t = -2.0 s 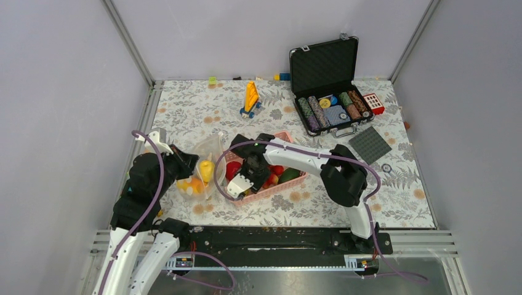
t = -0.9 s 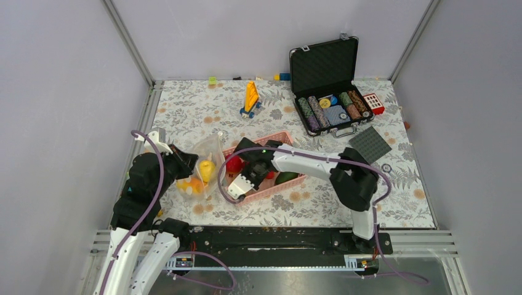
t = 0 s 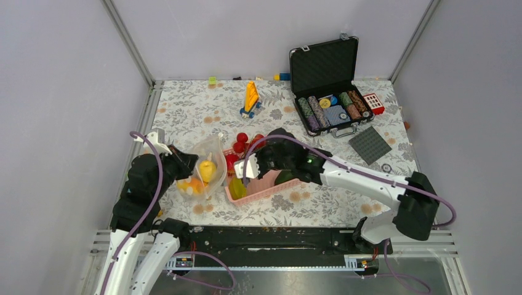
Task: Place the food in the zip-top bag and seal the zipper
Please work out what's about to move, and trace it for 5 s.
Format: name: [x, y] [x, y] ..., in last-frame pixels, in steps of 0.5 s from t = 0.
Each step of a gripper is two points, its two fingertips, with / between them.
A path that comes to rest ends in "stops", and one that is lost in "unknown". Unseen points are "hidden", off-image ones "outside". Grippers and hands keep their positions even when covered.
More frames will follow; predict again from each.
bunch of red lychees: [247, 151] [239, 162] [226, 161] [216, 162] [211, 172] [215, 166] [213, 175] [215, 173] [218, 173] [216, 173] [212, 171]
right gripper: [249, 157]/[249, 154] [239, 161]/[239, 159] [226, 160]/[226, 157] [214, 160]/[214, 157] [206, 171]/[206, 168] [210, 162]/[210, 158] [209, 174]/[206, 171] [211, 169]/[209, 165] [220, 170]/[210, 169] [231, 173]/[217, 167] [243, 173]/[229, 162]

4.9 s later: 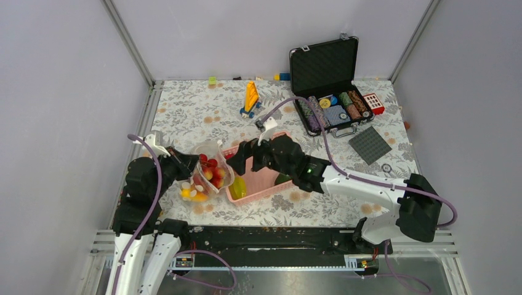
red bell pepper: [232, 161] [232, 161] [232, 162] [233, 164] [234, 166] [236, 167] [233, 163] [216, 163] [210, 167] [204, 171] [200, 172]
orange toy food: [194, 194] [191, 194] [190, 194] [190, 194] [189, 194] [189, 194] [189, 194] [189, 194] [187, 194] stops
right gripper: [241, 174]/[228, 161] [251, 166]/[235, 165] [244, 167]/[230, 165] [244, 168]/[230, 165] [243, 170]/[229, 164] [245, 170]/[231, 163] [242, 172]/[228, 162] [225, 178]/[212, 167] [218, 181]/[205, 170] [211, 184]/[199, 173] [219, 187]/[204, 174]

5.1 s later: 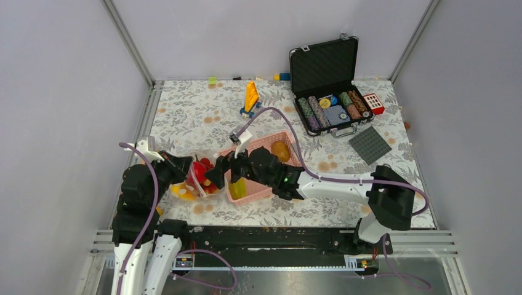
red bell pepper: [200, 172] [199, 172] [199, 172] [195, 173] [185, 175] [189, 178] [190, 179] [192, 177] stops
orange toy food: [184, 192] [184, 192] [184, 192] [183, 192] [198, 200] [203, 201] stops
left gripper: [193, 157]/[192, 160] [193, 157]/[192, 160] [193, 157]/[192, 160] [188, 159]/[187, 161] [178, 163]/[177, 165] [165, 158]/[184, 164] [171, 148]/[193, 162] [180, 160]/[186, 165] [184, 164]/[184, 166] stops
right gripper: [220, 187]/[206, 174] [227, 190]/[217, 179] [226, 186]/[219, 177] [223, 181]/[219, 175] [208, 172]/[204, 168] [212, 172]/[208, 169] [217, 171]/[211, 169] [223, 170]/[211, 167] [247, 171]/[229, 168] [285, 162]/[271, 166] [288, 160]/[273, 167]

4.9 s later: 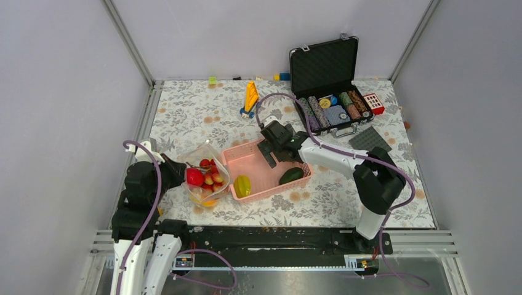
brown kiwi: hidden hidden hidden [288, 161] [289, 161] [285, 154] [255, 145] [214, 161] [199, 162] [203, 158] [205, 162]
right gripper: [288, 160]/[273, 167] [290, 159]/[273, 166] [291, 160]/[275, 169] [293, 161]/[276, 170] [293, 160]/[279, 169] [290, 154]/[277, 163] [263, 146]/[259, 165] [221, 150]/[215, 174] [204, 156]/[201, 175] [207, 154]/[205, 173] [211, 155]/[207, 179]

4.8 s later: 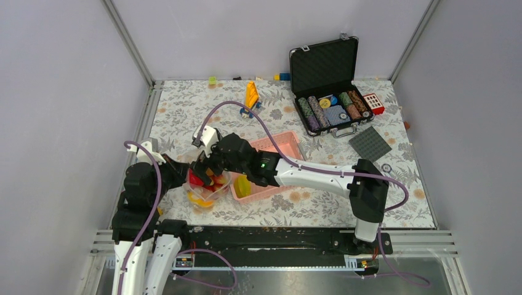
dark green avocado: hidden hidden [291, 176] [291, 176] [291, 176] [290, 176] [286, 175] [282, 175] [277, 174] [259, 167] [240, 162]
right gripper: [208, 155]/[201, 179] [218, 155]/[218, 179] [265, 165]/[254, 175] [289, 170]/[271, 173] [294, 172]/[272, 172] [292, 175]/[272, 176] [291, 175]/[271, 176] [290, 175]/[269, 176] [287, 173]/[267, 176] [266, 162]/[255, 176] [244, 152]/[243, 177]

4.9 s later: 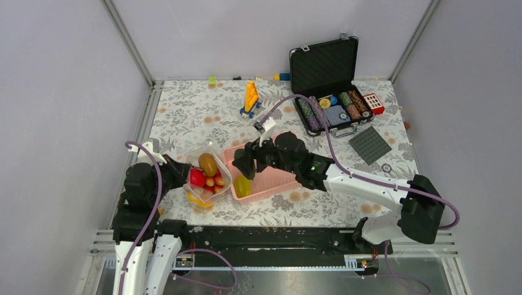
dark green avocado: [243, 161] [218, 168] [207, 171] [208, 172] [208, 174] [209, 175] [209, 177] [209, 178] [210, 179] stops
right gripper: [247, 152]/[245, 176] [223, 157]/[222, 182] [215, 160]/[214, 185] [220, 163]/[216, 185] [224, 165]/[219, 186] [228, 168]/[222, 186] [232, 170]/[224, 187] [237, 173]/[227, 188] [241, 175]/[230, 188] [245, 178]/[232, 189] [249, 180]/[235, 190]

